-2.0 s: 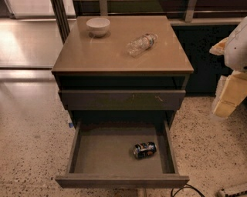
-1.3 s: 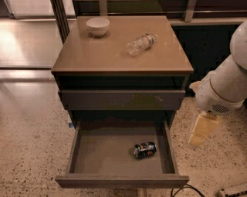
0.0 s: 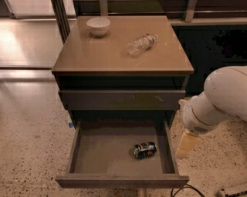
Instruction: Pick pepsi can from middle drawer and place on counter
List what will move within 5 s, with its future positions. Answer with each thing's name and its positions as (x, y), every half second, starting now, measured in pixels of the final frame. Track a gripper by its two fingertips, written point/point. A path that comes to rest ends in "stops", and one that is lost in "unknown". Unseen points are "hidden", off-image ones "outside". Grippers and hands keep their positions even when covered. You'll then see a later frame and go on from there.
robot gripper: (178, 158)/(179, 101) (170, 159)/(170, 105) (161, 159)/(161, 108) (162, 159)/(161, 110) (158, 160)/(158, 116) (156, 162)/(155, 121) (151, 165)/(151, 126) (146, 169)/(147, 132) (144, 171)/(144, 136) (141, 170)/(141, 136) (140, 168)/(140, 138)

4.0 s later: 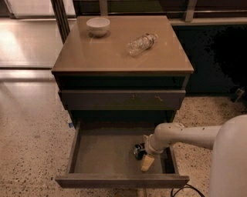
blue pepsi can: (145, 150) (145, 150) (145, 151) (145, 152) (145, 154) (145, 156) (146, 154) (146, 146) (145, 129) (145, 129) (144, 122)
robot gripper: (144, 171)/(144, 136) (141, 170)/(141, 136) (140, 168)/(140, 138) (139, 165)/(139, 142) (138, 162)/(139, 145) (138, 165)/(139, 147) (139, 163)/(139, 146) (140, 156)/(139, 139) (139, 140)/(137, 122) (139, 139)/(137, 122) (139, 134)/(136, 116)

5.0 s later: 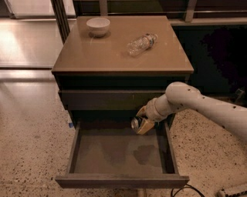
blue pepsi can: (144, 122) (140, 106) (137, 82) (135, 85) (130, 81) (121, 73) (114, 62) (110, 55) (110, 53) stops
robot gripper: (139, 134)/(136, 116) (136, 117)/(133, 99) (134, 95)/(130, 77) (132, 97)/(129, 79) (128, 94)/(124, 74) (121, 86)/(116, 65) (115, 75)/(108, 55) (112, 67)/(103, 47) (112, 64)/(104, 45) stops

